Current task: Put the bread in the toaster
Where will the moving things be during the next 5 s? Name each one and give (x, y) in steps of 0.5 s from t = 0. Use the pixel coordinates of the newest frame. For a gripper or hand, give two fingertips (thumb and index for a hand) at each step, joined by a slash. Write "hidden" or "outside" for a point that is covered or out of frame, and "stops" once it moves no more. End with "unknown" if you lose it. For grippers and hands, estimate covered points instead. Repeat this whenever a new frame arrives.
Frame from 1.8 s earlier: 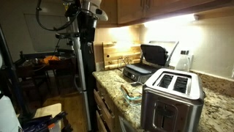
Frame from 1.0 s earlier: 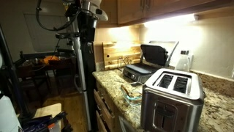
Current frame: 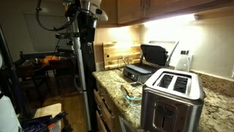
human hand: outside outside (4, 84)/(2, 89) (7, 81)/(5, 85) (5, 81)/(2, 86) (6, 81)/(3, 85) (6, 81)/(3, 85) (6, 80)/(4, 84) (5, 80)/(5, 83) (4, 79)/(6, 82) outside
gripper: (88, 50)/(83, 50) (88, 50)/(83, 50) (88, 50)/(83, 50) (88, 50)/(83, 50) (88, 50)/(83, 50) (89, 52)/(83, 51) (89, 53)/(84, 52) (90, 53)/(84, 52) (93, 53)/(88, 52) (95, 56)/(91, 54) (99, 58)/(95, 56)

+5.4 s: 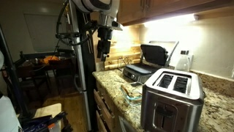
gripper: (103, 61)/(99, 58) (108, 65)/(105, 61) (112, 68)/(109, 64) (114, 71)/(113, 66) (117, 71)/(118, 66) (117, 74)/(119, 68) (115, 77)/(118, 71) (115, 80)/(119, 74) (117, 83)/(122, 77) (120, 84)/(125, 78) (120, 87)/(126, 81)

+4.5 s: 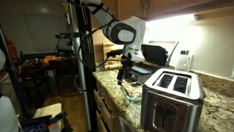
slice of bread: (128, 92) (128, 92) (128, 92) (128, 92) (128, 92) (128, 92) (129, 92) (130, 92) (133, 91) (136, 88) (135, 85)
gripper: (120, 85)/(125, 78) (120, 87)/(126, 81) (120, 89)/(126, 84) (120, 90)/(127, 84) (120, 90)/(128, 85) (121, 90)/(126, 87) (123, 90)/(125, 89) (123, 90)/(125, 89) (126, 88)/(127, 87) (130, 85)/(131, 84) (130, 83)/(130, 82)

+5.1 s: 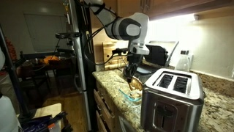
slice of bread: (135, 84) (133, 80) (132, 77) (129, 72) (127, 66) (131, 57) (137, 54) (141, 53) (148, 52) (151, 52) (153, 55)
human hand: (20, 70)/(18, 74) outside outside (4, 77)/(6, 81) (4, 77)/(2, 81) outside outside (1, 77)/(0, 81) outside outside outside
gripper: (129, 82)/(130, 81) (127, 78)/(128, 77) (125, 75)/(126, 75) (122, 70)/(123, 70) (119, 63)/(119, 63) (123, 55)/(123, 56) (129, 46)/(127, 47) (136, 48)/(134, 49) (143, 48)/(141, 49) (148, 46)/(146, 47) (151, 51)/(147, 52)

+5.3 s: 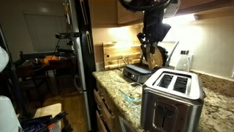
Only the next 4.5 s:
slice of bread: (154, 57) (156, 60) (158, 62) (160, 63) (162, 63) (162, 66) (162, 67) (163, 79) (166, 86) (166, 86)
gripper: (152, 54)/(149, 54) (154, 57)/(151, 57) (157, 59)/(154, 59) (159, 60)/(156, 61) (161, 60)/(158, 61) (161, 63)/(157, 63) (161, 65)/(158, 65) (166, 63)/(155, 64) (172, 59)/(151, 62) unknown

